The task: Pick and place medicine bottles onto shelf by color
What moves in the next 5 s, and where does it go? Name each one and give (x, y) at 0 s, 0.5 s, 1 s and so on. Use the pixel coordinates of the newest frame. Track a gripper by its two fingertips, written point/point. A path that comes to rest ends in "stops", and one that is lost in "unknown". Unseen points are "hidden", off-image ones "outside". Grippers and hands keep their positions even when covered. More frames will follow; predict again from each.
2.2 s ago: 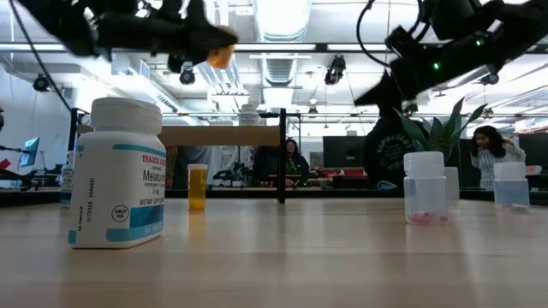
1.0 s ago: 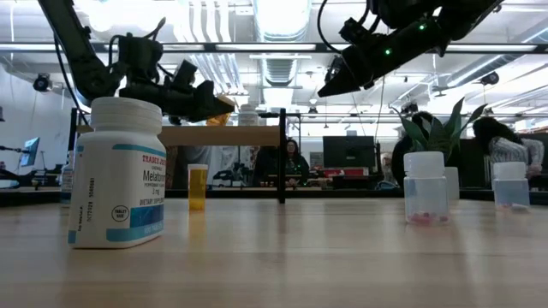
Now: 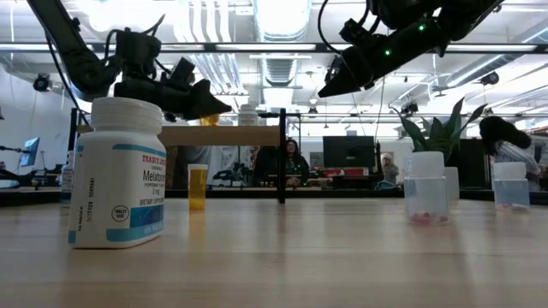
robot's left gripper: (220, 110)/(229, 108) (212, 102)/(222, 101) (206, 78)/(215, 75) (203, 100)/(204, 99) (206, 124)/(206, 124) (209, 126)/(210, 126) (206, 131)/(207, 131) (194, 126)/(194, 126) (206, 131)/(206, 131) (214, 112)/(215, 112) (227, 122)/(228, 122)

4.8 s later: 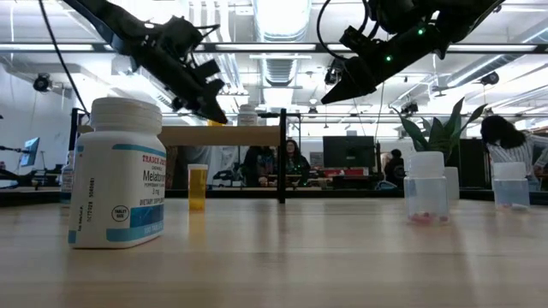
slim amber pill bottle: (197, 187) (197, 187) (197, 187) (197, 187) (197, 187) (197, 187) (196, 187) (197, 134) (189, 99) (180, 103) (181, 114)
robot's left gripper: (225, 122)/(226, 122) (221, 118)/(222, 118) (208, 82)/(208, 82) (216, 100)/(215, 97) (212, 144)/(210, 139) (199, 171)/(197, 171) (198, 171)/(196, 170) (200, 135)/(199, 133) (189, 58)/(190, 54) (180, 97)/(182, 96) (182, 110)/(185, 109)
robot's right gripper: (322, 102)/(322, 102) (322, 102)/(322, 102) (324, 108)/(324, 108) (328, 116)/(328, 116) (329, 114)/(329, 114) (331, 117)/(331, 117) stops

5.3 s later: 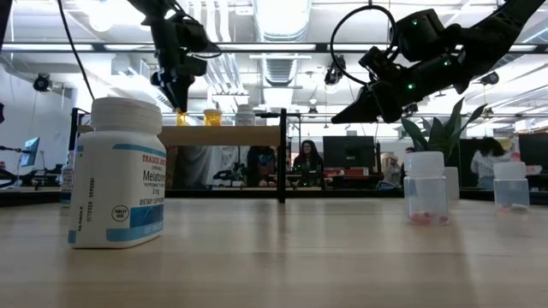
robot's left gripper: (180, 112)/(183, 111) (181, 116)/(184, 115) (183, 115)/(186, 114) (182, 115)/(186, 114) (182, 115)/(186, 114) (181, 116)/(186, 115) (181, 112)/(188, 110) (182, 88)/(188, 86) (209, 44)/(212, 39) (231, 38)/(231, 36) (213, 39)/(213, 39)
robot's right gripper: (333, 121)/(332, 121) (333, 122)/(333, 121) (333, 122)/(333, 122) (333, 122)/(333, 122) (333, 122)/(333, 122) (333, 122)/(333, 122) (333, 123)/(333, 123) (333, 123)/(333, 123) (333, 122)/(333, 122) (343, 117)/(343, 117) (408, 120)/(407, 121)

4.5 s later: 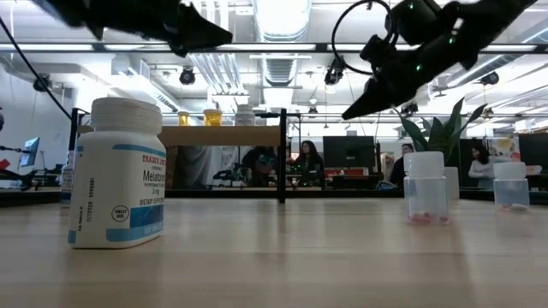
clear bottle with pink pills: (426, 188) (426, 188) (426, 188) (426, 188) (416, 180) (367, 173) (256, 170) (218, 181) (210, 187) stops
robot's left gripper: (231, 38)/(231, 36) (213, 39)/(213, 39) (213, 49)/(213, 49) (218, 58)/(218, 58) (218, 58)/(218, 58) (218, 55)/(218, 55) (209, 56)/(209, 56) (180, 49)/(180, 49) (182, 56)/(182, 56) (184, 62)/(184, 62) (203, 82)/(203, 82)
robot's right gripper: (343, 117)/(343, 117) (408, 120)/(407, 121) (446, 97)/(424, 114) (445, 135)/(413, 149) (448, 173)/(418, 177) (370, 131)/(359, 134) (248, 156)/(247, 157) (215, 173)/(217, 174) (214, 179)/(219, 180) (236, 114)/(237, 118) (300, 86)/(300, 87)

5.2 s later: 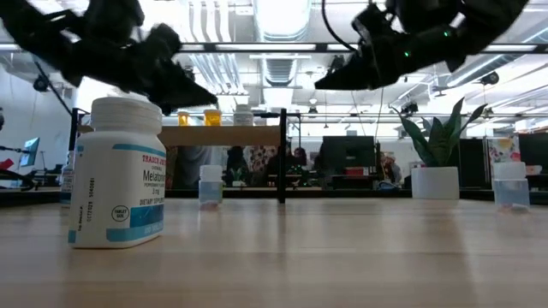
clear bottle with pink pills: (211, 187) (211, 187) (211, 187) (211, 187) (188, 132) (158, 90) hidden hidden hidden hidden hidden
robot's left gripper: (217, 101)/(217, 101) (218, 139)/(219, 134) (213, 165)/(217, 162) (211, 177)/(213, 176) (215, 126)/(217, 123) (157, 82)/(164, 81) (146, 106)/(153, 106) (151, 116)/(159, 116) (150, 117)/(160, 116) (150, 109)/(163, 108) (133, 78)/(145, 76)
robot's right gripper: (316, 87)/(316, 87) (331, 105)/(331, 105) (333, 109)/(333, 109) (334, 109)/(334, 109) (334, 110)/(334, 110) (335, 111)/(335, 111) (336, 113)/(336, 113) stops

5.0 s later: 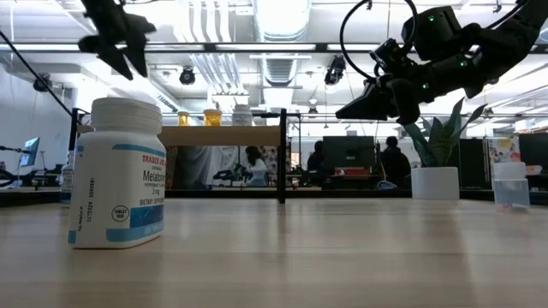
clear bottle with white cap: (511, 187) (511, 187) (511, 187) (511, 187) (511, 187) (511, 187) (482, 174) (348, 152) (299, 160) (279, 175) (262, 187)
robot's left gripper: (133, 78)/(145, 76) (169, 73)/(170, 67) (254, 78)/(254, 78) (294, 61)/(294, 60) (277, 80)/(277, 79) (276, 89)/(276, 89) (268, 96)/(268, 96) (227, 77)/(227, 77) (205, 83)/(205, 83) (206, 86)/(205, 86) (231, 82)/(231, 82)
robot's right gripper: (337, 115)/(337, 115) (337, 115)/(337, 115) (337, 114)/(337, 114) (384, 122)/(383, 123) (493, 133)/(495, 136) (511, 161)/(518, 159) (499, 167)/(501, 168) (346, 132)/(346, 135) (275, 177)/(274, 177) (264, 158)/(261, 159) (299, 107)/(297, 109)

